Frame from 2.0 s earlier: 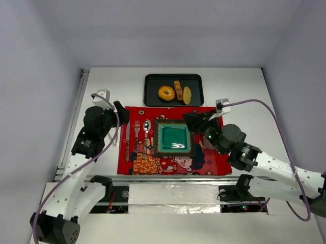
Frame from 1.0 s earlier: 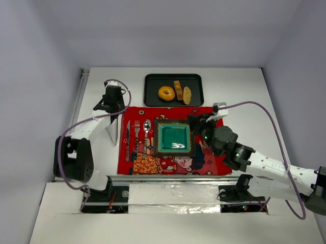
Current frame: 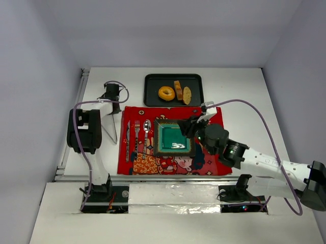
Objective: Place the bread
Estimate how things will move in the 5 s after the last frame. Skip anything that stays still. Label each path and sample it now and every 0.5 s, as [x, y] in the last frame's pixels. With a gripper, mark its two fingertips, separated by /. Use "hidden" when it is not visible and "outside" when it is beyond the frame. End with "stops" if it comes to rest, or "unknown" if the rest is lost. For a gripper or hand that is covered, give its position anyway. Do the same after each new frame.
metal tongs: [108, 120] [107, 96] [139, 118] [146, 124] [146, 125] [158, 108] [181, 97] [186, 102] [186, 100] [186, 135] [184, 144]
large bread slice: [178, 90] [178, 90] [178, 90] [178, 90] [178, 90] [178, 90] [178, 90] [178, 89] [179, 84] [170, 120] [171, 131]
robot's left gripper: [111, 111]/[112, 111] [113, 82]/[113, 82] [141, 105]/[141, 106] [148, 113]/[148, 114] [148, 111]/[147, 120] [141, 108]/[150, 116] [135, 122]/[137, 122] stops
robot's right gripper: [178, 120]/[182, 119] [150, 131]/[161, 124] [140, 135]/[149, 127] [137, 143]/[140, 136] [141, 144]/[143, 140] [153, 123]/[156, 121] [178, 110]/[184, 110] [184, 112]/[191, 111] [185, 110]/[189, 110] [184, 144]/[187, 143] [180, 157]/[186, 156]

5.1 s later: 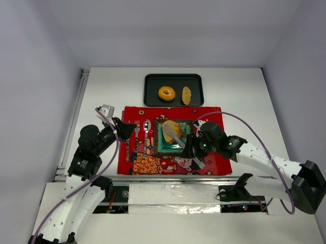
metal tongs: [183, 144] [187, 118] [191, 104] [191, 104] [195, 112] [197, 137] [190, 127] [183, 115] [180, 102] stops
small oval bread piece: [187, 96] [187, 96] [187, 95] [186, 94] [184, 96] [185, 122] [186, 126] [187, 129] stops
robot's right gripper: [180, 156]/[188, 156] [184, 122]/[193, 122] [187, 114]/[196, 113] [192, 113]/[194, 113] [190, 128]/[192, 128] [194, 147]/[196, 147] [192, 152]/[200, 152] [180, 130]/[189, 129] [177, 111]/[185, 111] [176, 112]/[183, 112] [179, 112]/[181, 112]

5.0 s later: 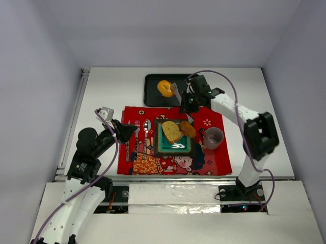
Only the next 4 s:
metal tongs: [181, 101] [176, 139] [183, 156] [187, 142] [212, 100] [242, 97] [239, 104] [238, 106] [238, 107]
golden bagel: [166, 88] [152, 125] [163, 143] stops
robot's left gripper: [135, 125]/[136, 126] [133, 124]/[134, 124] [131, 123]/[133, 124] [131, 124]/[133, 124] [131, 125]/[133, 125] [131, 127]/[133, 127] [131, 127]/[133, 128] [131, 126]/[134, 128] [126, 123]/[140, 130]
robot's right gripper: [179, 112]/[181, 112] [178, 158]/[180, 158] [183, 168]/[186, 167] [180, 161]/[186, 159] [210, 98]/[214, 100] [233, 102]/[237, 105] [233, 113]/[242, 116] [231, 106]/[246, 111] [232, 96]/[240, 104]

